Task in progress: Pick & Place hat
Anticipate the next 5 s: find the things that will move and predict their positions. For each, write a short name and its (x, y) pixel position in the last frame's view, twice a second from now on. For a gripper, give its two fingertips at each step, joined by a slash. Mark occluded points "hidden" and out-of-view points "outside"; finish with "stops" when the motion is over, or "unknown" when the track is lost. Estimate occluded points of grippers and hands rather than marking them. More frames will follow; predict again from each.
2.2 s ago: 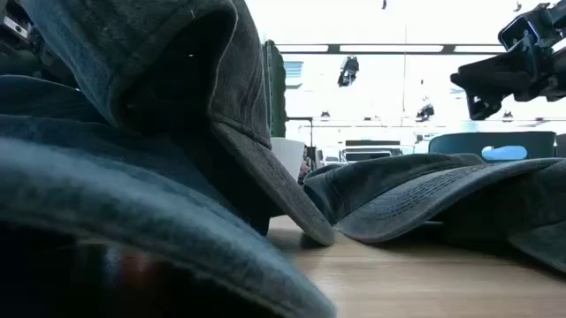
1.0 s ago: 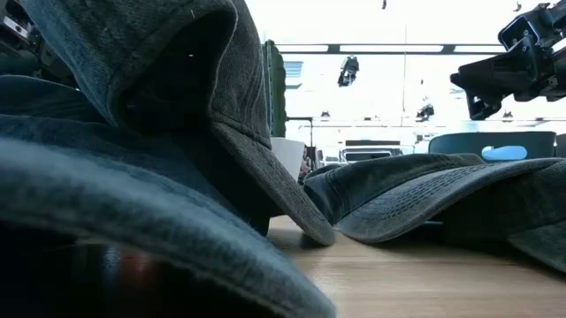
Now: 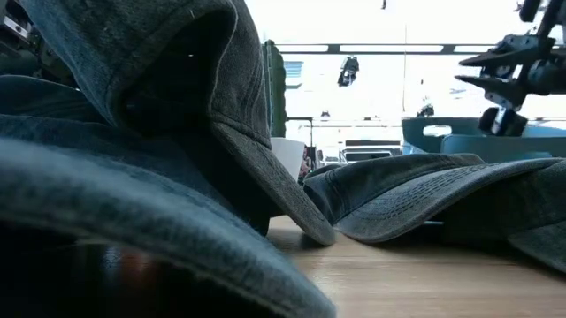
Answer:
charcoal baseball cap: (414, 196) (414, 196) (414, 196) (414, 196) (414, 196) (414, 196) (410, 196) (396, 196) (386, 195) stops
faded green baseball cap: (532, 216) (532, 216) (532, 216) (532, 216) (532, 216) (532, 216) (531, 216) (525, 215) (517, 211) (511, 207) (511, 207)
teal plastic basket: (495, 164) (504, 167) (512, 170) stops
robot's right gripper: (458, 70)/(456, 80) (446, 25)/(442, 34) (444, 21)/(443, 32) outside outside (551, 86)/(508, 98) (534, 151)/(484, 147) (499, 214)/(448, 183) (440, 185)/(428, 162) (431, 155)/(431, 155) (405, 59)/(405, 59)

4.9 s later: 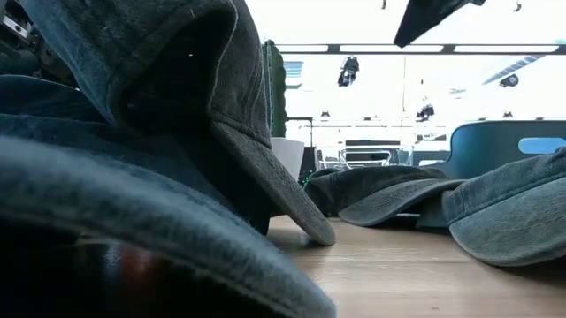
faded green baseball cap: (511, 207) (511, 207) (512, 206) (513, 204) (511, 200) (506, 196) (508, 196) (508, 196) (508, 196) (510, 197) (512, 199)
robot's left gripper: (133, 78)/(116, 62) (133, 78)/(116, 62) (134, 80)/(117, 65) (134, 80)/(117, 65) (134, 81)/(117, 65) (134, 81)/(117, 65) (134, 81)/(117, 65) (134, 81)/(117, 65) (134, 47)/(117, 23) (128, 24)/outside (132, 46)/(119, 15)
robot's right gripper: (399, 47)/(399, 47) (438, 130)/(428, 132) (413, 197)/(396, 170) (406, 184)/(395, 163) (416, 194)/(408, 177) (398, 148)/(398, 148) (411, 72)/(411, 72) (459, 146)/(477, 153) (372, 134)/(394, 141) (366, 191)/(385, 191) (380, 185)/(394, 181)

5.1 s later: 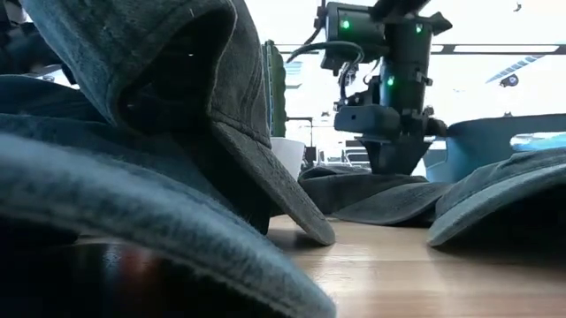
charcoal baseball cap: (373, 196) (361, 200) (365, 200) (365, 200) (365, 200) (365, 200) (356, 198) (345, 182) (351, 171) (361, 162) (366, 126)
faded green baseball cap: (513, 199) (517, 213) (518, 216) (518, 216) (518, 216) (518, 216) (514, 211) (493, 207) (488, 206) stops
washed gray baseball cap: (177, 93) (176, 92) (172, 91) (172, 91) (170, 93) (158, 98) (137, 108) (133, 110) (134, 115) (136, 120) (137, 124)
blue denim baseball cap: (133, 208) (133, 208) (133, 208) (133, 208) (133, 208) (130, 208) (109, 220) (104, 223) (103, 224) stops
robot's left gripper: (129, 47)/(117, 15) outside (219, 8)/outside (324, 50)/(332, 9) (314, 178)/(328, 160) (320, 185)/(333, 173) (324, 229)/(339, 217) (328, 227)/(343, 214) (347, 210)/(365, 189) (356, 162)/(376, 131) (333, 11)/outside
robot's right gripper: (381, 195)/(395, 193) (341, 196)/(357, 206) (342, 144)/(348, 159) (467, 131)/(470, 149) (481, 130)/(518, 152) (460, 159)/(505, 178) (447, 196)/(490, 215) (362, 127)/(390, 147) (347, 142)/(374, 159) (366, 135)/(367, 135) (388, 64)/(389, 64)

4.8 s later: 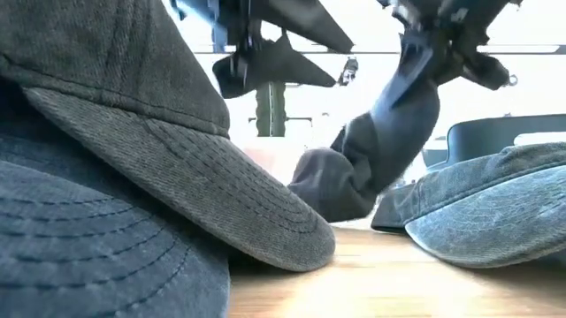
charcoal baseball cap: (367, 156) (365, 79) (414, 64) (437, 96) (456, 120) (434, 93) (446, 66) (506, 91) (505, 116) (516, 139) (527, 145)
robot's left gripper: (343, 63)/(360, 28) outside outside outside (302, 17)/outside stops
robot's right gripper: (389, 106)/(390, 106) (398, 27)/(398, 28) (443, 19)/(443, 20) (467, 63)/(467, 63) (476, 109)/(476, 109) (433, 61)/(433, 61) (469, 7)/(469, 8) (520, 52)/(521, 53) (492, 97)/(493, 98) (520, 124)/(524, 125) (537, 118)/(562, 120)

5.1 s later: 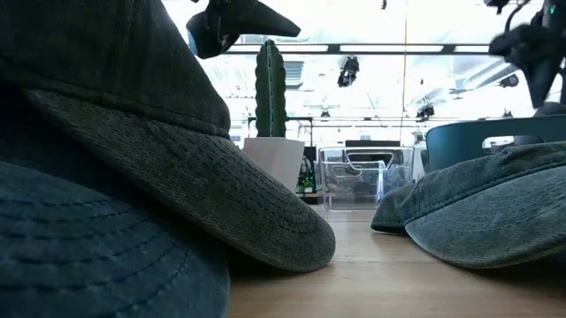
faded green baseball cap: (488, 206) (488, 206) (488, 206) (488, 206) (486, 206) (478, 205) (469, 205) (467, 205) (481, 155) (440, 76) (402, 59)
robot's left gripper: (302, 17)/outside (318, 28)/outside (332, 49)/(338, 22) (347, 16)/outside (423, 82)/(426, 66) (439, 173)/(441, 169) (434, 201)/(433, 192) (452, 186)/(460, 165) outside outside outside
robot's right gripper: (539, 108)/(564, 111) (505, 30)/(528, 48) outside outside outside outside outside (559, 153)/outside outside outside outside

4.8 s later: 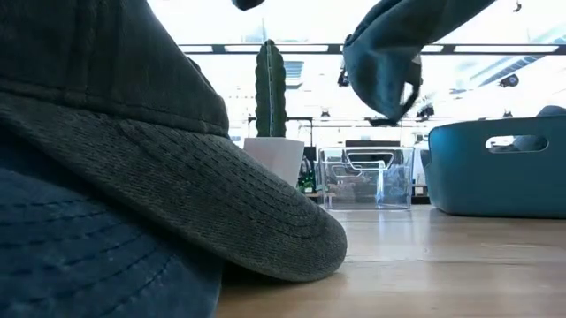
faded green baseball cap: (407, 42) (395, 84) (380, 123) (366, 162) (363, 173) stops
washed gray baseball cap: (136, 132) (136, 132) (136, 132) (136, 132) (136, 132) (136, 132) (136, 132) (136, 132) (141, 141) (134, 115) (127, 88)
blue denim baseball cap: (96, 231) (96, 231) (96, 231) (96, 231) (96, 231) (96, 231) (96, 231) (96, 231) (99, 233) (109, 228) (118, 223)
robot's left gripper: outside (275, 2)/outside outside (215, 11)/outside (213, 17)/outside (189, 39)/(191, 8) (76, 4)/outside outside (2, 175)/outside outside (2, 255)/outside
robot's right gripper: outside (410, 48)/(410, 48) (375, 103)/(376, 103) (368, 142)/(372, 143) (379, 131)/(386, 133) (406, 67)/(421, 78) (378, 8)/(392, 36) (297, 44)/(322, 90) (329, 86)/(365, 140) (286, 145)/(322, 184) (200, 54)/(220, 98)

